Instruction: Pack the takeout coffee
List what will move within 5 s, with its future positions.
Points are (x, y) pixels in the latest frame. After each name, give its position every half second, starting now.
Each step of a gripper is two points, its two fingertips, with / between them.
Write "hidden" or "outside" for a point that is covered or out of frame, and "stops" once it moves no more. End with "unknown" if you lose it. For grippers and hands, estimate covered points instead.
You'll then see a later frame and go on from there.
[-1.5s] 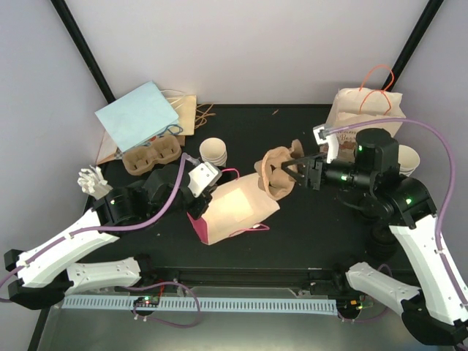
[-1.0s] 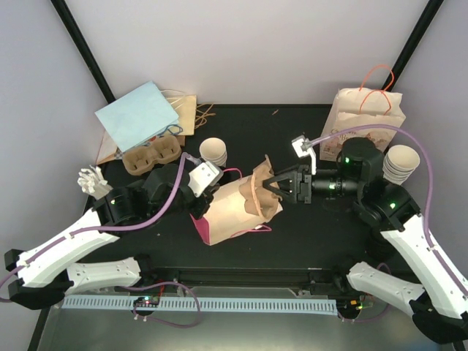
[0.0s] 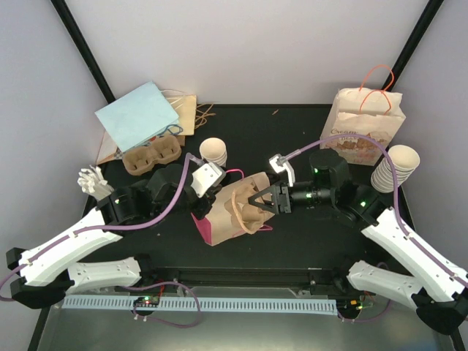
cream and pink paper bag: (235, 208) (237, 208) (239, 208) (242, 207) (243, 208) (251, 209) (256, 209) stops
brown pulp cup carrier: (247, 206) (246, 206) (245, 206) (244, 205) (244, 207) (253, 209) (258, 212) (258, 214) (260, 212) (261, 213) (261, 217)
left gripper: (221, 187)/(218, 192) (222, 188)/(219, 192) (224, 188)/(221, 192) (224, 187)/(222, 192) (226, 186)/(223, 191) (235, 186)/(233, 190) (239, 186)/(237, 189) (238, 184)/(236, 187) (239, 181)/(237, 185) (241, 180)/(239, 184) (243, 181)/(241, 185)
right gripper: (248, 198)/(249, 203) (248, 198)/(248, 202) (247, 197)/(248, 202) (246, 197)/(247, 201) (247, 198)/(249, 203) (257, 201)/(259, 206) (261, 208)/(265, 213) (261, 215)/(265, 220) (262, 215)/(267, 220) (261, 217)/(266, 222) (258, 221)/(263, 226)

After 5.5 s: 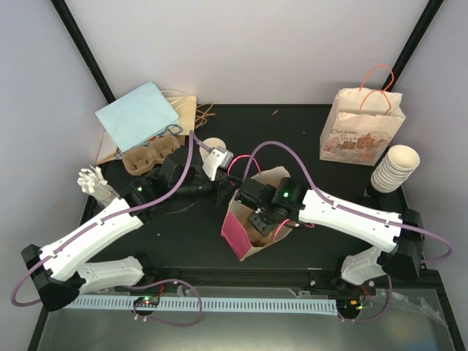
right gripper: (257, 224)/(262, 230) (256, 225)/(261, 230) (256, 225)/(261, 230) (256, 226)/(261, 231) (255, 228)/(260, 233) (256, 232)/(261, 236) (256, 234)/(261, 238) (257, 236)/(262, 240) (257, 237)/(262, 241) (255, 233)/(260, 238) (248, 228)/(257, 237)

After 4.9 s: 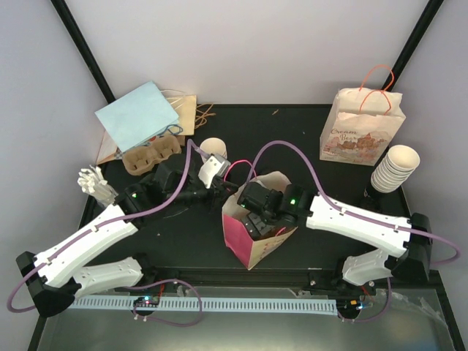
cream and pink paper bag: (260, 219) (260, 221) (267, 228) (267, 228) (267, 228) (266, 228) (266, 227) (269, 229) (271, 227) (265, 222) (262, 218)
brown pulp cup carrier: (263, 229) (264, 230) (270, 235) (270, 235) (270, 235) (270, 235) (270, 235) (274, 238) (277, 236) (265, 234) (258, 231)
left gripper: (239, 186)/(238, 190) (238, 187)/(240, 195) (246, 197)/(243, 205) (246, 200)/(243, 205) (249, 198)/(245, 203) (253, 194)/(249, 200) (253, 191)/(249, 196) (251, 190)/(247, 195) (251, 192)/(248, 197) (252, 194)/(248, 199) (247, 194)/(244, 198)
right gripper: (248, 230)/(256, 238) (252, 220)/(260, 230) (257, 218)/(265, 228) (258, 219)/(267, 229) (260, 220)/(269, 230) (263, 220)/(272, 230) (268, 221)/(277, 232) (276, 215)/(285, 228) (276, 188)/(287, 209) (289, 157)/(294, 187) (290, 160)/(294, 189)

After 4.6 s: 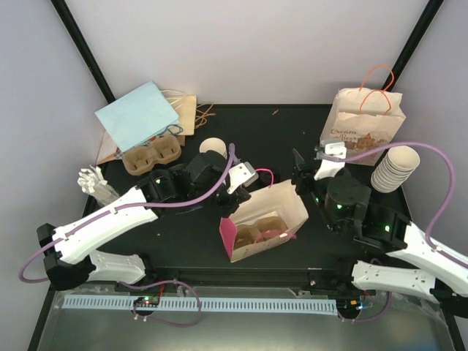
cream and pink paper bag: (263, 220) (261, 218) (255, 216) (247, 218) (249, 227) (250, 236) (250, 240) (250, 236) (248, 234) (251, 233) (256, 237)
brown pulp cup carrier: (260, 233) (257, 230) (251, 226) (243, 221) (243, 222) (245, 223) hidden (246, 223) (246, 224) (248, 231) (251, 242)
left gripper: (252, 195)/(248, 199) (245, 194)/(242, 198) (238, 194)/(234, 198) (230, 199)/(226, 205) (232, 217)/(228, 222) (241, 233)/(238, 238) (245, 237)/(242, 243) (243, 227)/(240, 232) (240, 221)/(237, 226) (240, 216)/(237, 221) (243, 215)/(240, 219)
right gripper: (294, 149)/(296, 181) (289, 163)/(293, 192) (280, 185)/(288, 208) (271, 216)/(281, 232) (270, 244)/(279, 254) (274, 258)/(284, 268) (280, 252)/(294, 266) (278, 238)/(286, 246) (257, 242)/(263, 250) (259, 247)/(267, 258) (265, 244)/(271, 257)

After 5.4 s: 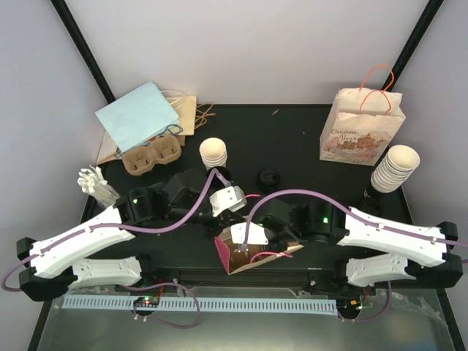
left gripper: (246, 219)/(244, 222) (245, 217)/(242, 221) (244, 215)/(241, 219) (243, 213)/(240, 217) (242, 212)/(239, 216) stops
right gripper: (267, 241)/(273, 252) (266, 246)/(273, 256) (265, 247)/(273, 257) (264, 249)/(272, 258) (262, 252)/(271, 260) (260, 255)/(270, 262) (260, 257)/(270, 264) (259, 258)/(269, 265) (257, 257)/(267, 265) (261, 253)/(271, 258) (261, 247)/(276, 248)

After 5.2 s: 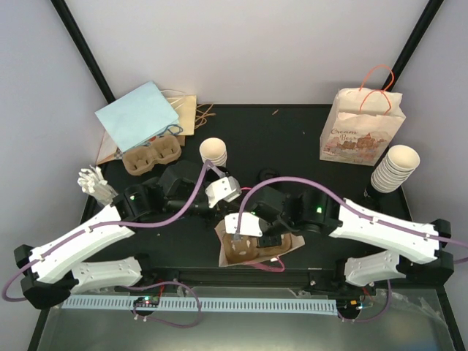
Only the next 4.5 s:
cream and pink paper bag: (258, 237) (250, 239) (236, 237) (210, 214) (185, 191) (176, 187) (172, 183) (175, 176) (178, 182) (176, 185)
brown pulp cup carrier: (257, 245) (247, 245) (232, 244) (207, 223) (183, 202) (176, 198) (171, 194) (176, 187) (180, 193) (176, 194)
black cup: (219, 181) (219, 181) (219, 181) (219, 181) (219, 181) (219, 181) (219, 181) (219, 181) (219, 181) (230, 179)
left gripper: (241, 209)/(238, 213) (232, 213)/(229, 217) (218, 214)/(215, 218) (189, 196)/(187, 201) (160, 178)/(158, 183) (153, 173)/(151, 178) (152, 169)/(150, 174) (154, 164)/(152, 169) (152, 176)/(150, 181) (150, 180)/(148, 185)
right gripper: (261, 245)/(278, 243) (266, 224)/(285, 231) (258, 187)/(280, 212) (259, 185)/(276, 208) (260, 184)/(272, 204) (261, 188)/(272, 208) (258, 179)/(267, 200) (258, 168)/(264, 190) stops

